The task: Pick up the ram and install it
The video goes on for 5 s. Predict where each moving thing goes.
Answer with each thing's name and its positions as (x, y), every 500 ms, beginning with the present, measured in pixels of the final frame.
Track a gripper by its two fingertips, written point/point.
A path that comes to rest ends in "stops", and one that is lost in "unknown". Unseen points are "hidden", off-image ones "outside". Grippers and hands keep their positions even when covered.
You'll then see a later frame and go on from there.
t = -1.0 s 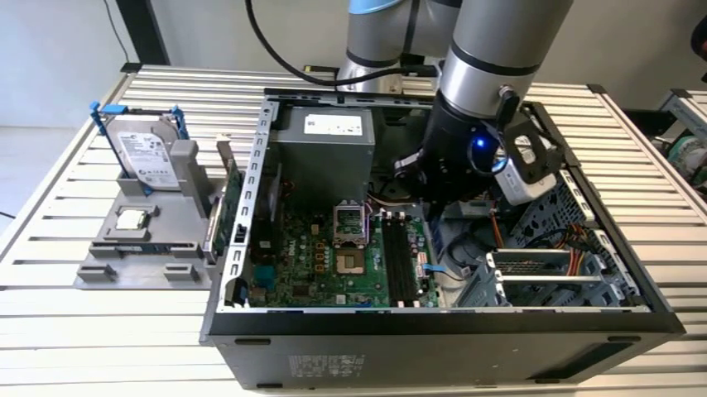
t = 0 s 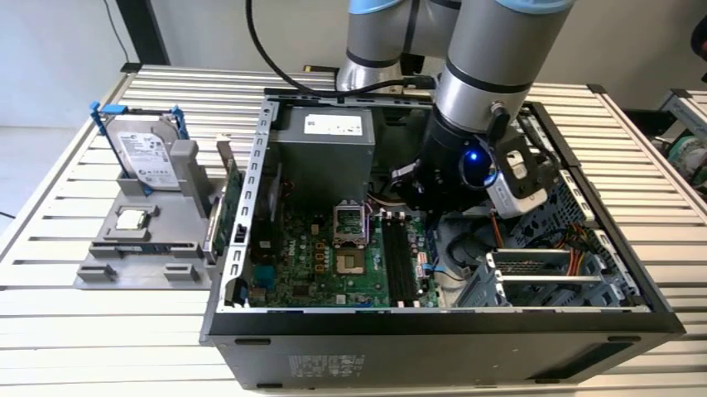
RAM stick: (431, 238) (429, 242) (427, 245) (426, 249) (424, 252) (423, 255) (422, 256) (419, 258) (416, 260) stops
gripper: (428, 224)/(428, 224) (427, 226)/(427, 226) (426, 232)/(426, 232) (423, 236)/(423, 236) (422, 241)/(422, 241) (421, 242)/(421, 242) (420, 244)/(420, 244) (419, 245)/(419, 245) (416, 247)/(416, 247) stops

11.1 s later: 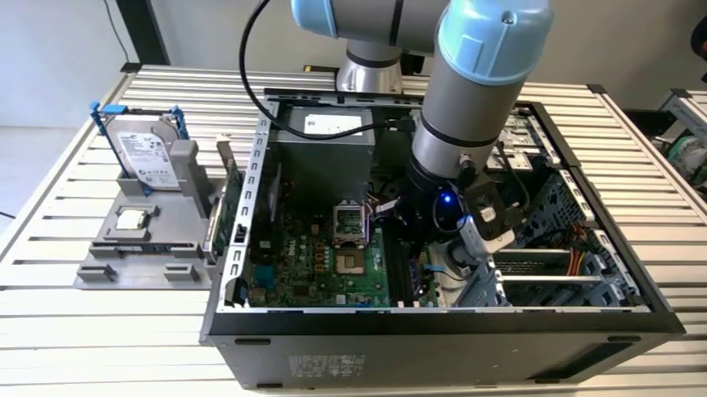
gripper: (412, 253)/(412, 253) (412, 253)/(412, 253) (412, 255)/(412, 255) (412, 254)/(412, 254) (413, 251)/(413, 251) (413, 248)/(413, 248) (414, 244)/(414, 244) (415, 240)/(415, 240) stops

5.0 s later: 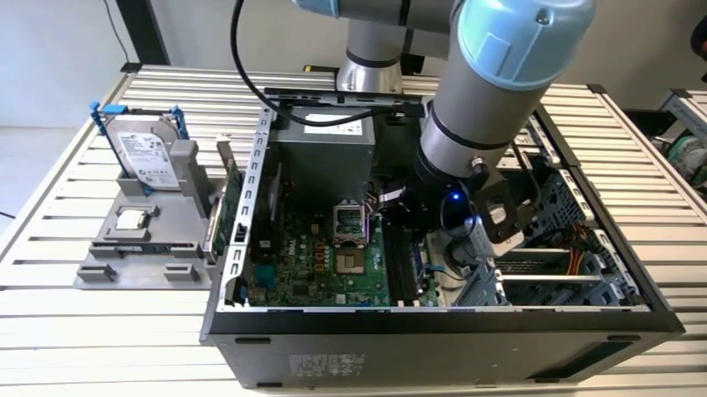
gripper: (415, 236)/(415, 236) (414, 238)/(414, 238) (414, 241)/(414, 241) (415, 244)/(415, 244) (414, 247)/(414, 247) (414, 249)/(414, 249) stops

